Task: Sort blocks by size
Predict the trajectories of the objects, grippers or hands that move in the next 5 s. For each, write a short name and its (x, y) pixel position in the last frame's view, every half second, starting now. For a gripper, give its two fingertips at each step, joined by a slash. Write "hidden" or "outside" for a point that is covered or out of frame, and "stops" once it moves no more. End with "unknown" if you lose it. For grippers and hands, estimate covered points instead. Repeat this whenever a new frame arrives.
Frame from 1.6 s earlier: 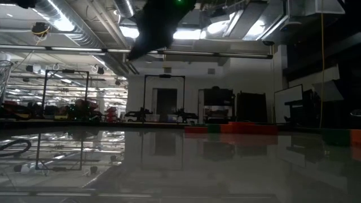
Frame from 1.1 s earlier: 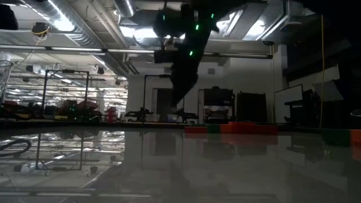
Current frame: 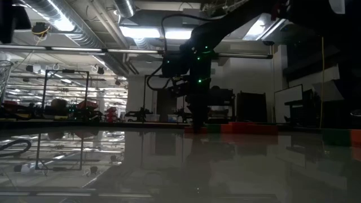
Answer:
flat red block: (196, 130) (158, 106) (120, 82) (89, 63) (88, 64) (88, 64) (85, 66) (80, 68) hidden hidden hidden
robot's left gripper: (4, 41)/outside (61, 40)/(69, 28) (75, 43)/(85, 32) (75, 44)/(83, 34) (73, 59)/(81, 51) (85, 62)/(91, 57) (85, 62)/(87, 60) (70, 55)/(70, 53) outside outside outside
robot's right gripper: (196, 131)/(195, 129) (164, 126)/(164, 126) (100, 90)/(103, 87) (89, 64)/(94, 59) (88, 64)/(93, 59) (84, 61)/(89, 57) (84, 62)/(91, 57) (98, 60)/(108, 50) (177, 71)/(176, 63) (244, 67)/(239, 62) (262, 110)/(263, 107)

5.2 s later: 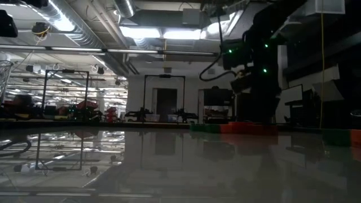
flat red block: (266, 130) (266, 130) (263, 130) (217, 93) (170, 56) (168, 48) (169, 49) (170, 51) (172, 60) (173, 65) hidden
robot's left gripper: outside outside outside (65, 21)/(65, 0) (104, 23)/(112, 6) (149, 33)/(157, 17) (156, 42)/(165, 28) (162, 50)/(170, 37) (166, 61)/(173, 52) (169, 60)/(172, 57) (158, 52)/(160, 49)
robot's right gripper: (265, 124)/(266, 121) (268, 132)/(269, 127) (269, 135)/(269, 134) (237, 128)/(237, 129) (170, 59)/(172, 63) (168, 51)/(170, 54) (169, 52)/(170, 55) (169, 54)/(171, 57) (173, 61)/(175, 65) (174, 64)/(176, 68) (177, 65)/(180, 73)

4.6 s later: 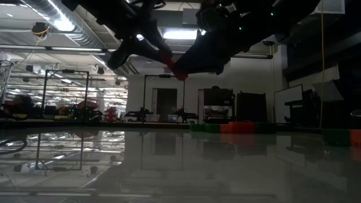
orange block: (357, 138) (357, 138) (357, 138) (357, 138) (357, 138) (354, 136) (346, 133) (337, 129) (272, 52) (236, 9) (222, 1)
green block: (336, 137) (336, 137) (336, 137) (336, 137) (336, 137) (335, 137) (333, 137) (331, 137) (316, 136) (310, 136) (310, 136)
robot's left gripper: (169, 60)/(171, 57) (148, 42)/(149, 38) outside outside outside outside outside outside outside outside outside
robot's right gripper: (174, 64)/(176, 68) (185, 65)/(186, 75) (243, 66)/(242, 81) (297, 95)/(307, 103) (334, 104)/(352, 104) outside outside outside (274, 64)/(280, 75) outside/(233, 6) outside

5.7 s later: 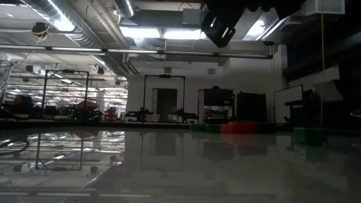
robot's left gripper: outside outside outside outside (198, 1)/outside outside outside outside outside outside outside
robot's right gripper: outside outside/(197, 10) outside/(197, 10) outside/(199, 15) outside/(200, 13) outside/(198, 4) outside/(191, 24) outside/(218, 26) (261, 69)/(255, 92) (261, 70)/(254, 93) (259, 72)/(253, 94)

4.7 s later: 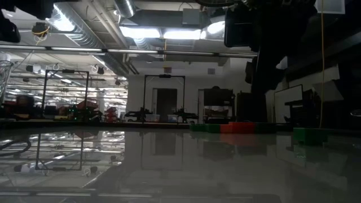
green block: (310, 136) (310, 136) (310, 136) (310, 136) (306, 136) (292, 113) (294, 24) hidden hidden hidden hidden
robot's left gripper: outside outside outside outside (1, 61)/outside (85, 20)/(74, 2) (118, 36)/(115, 27) (156, 47)/(155, 41) outside outside outside
robot's right gripper: (260, 71)/(254, 93) (266, 85)/(258, 100) (292, 107)/(285, 107) (314, 124)/(303, 125) (314, 139)/(302, 139) (296, 129)/(292, 131) (299, 18)/(289, 33) outside outside outside outside

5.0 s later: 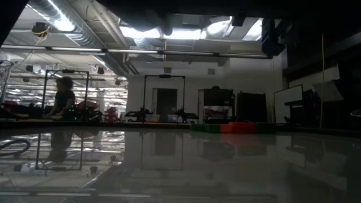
robot's left gripper: outside outside outside outside outside outside outside (283, 7)/outside (206, 30)/(211, 27) (197, 35)/(202, 33) (196, 36)/(201, 34)

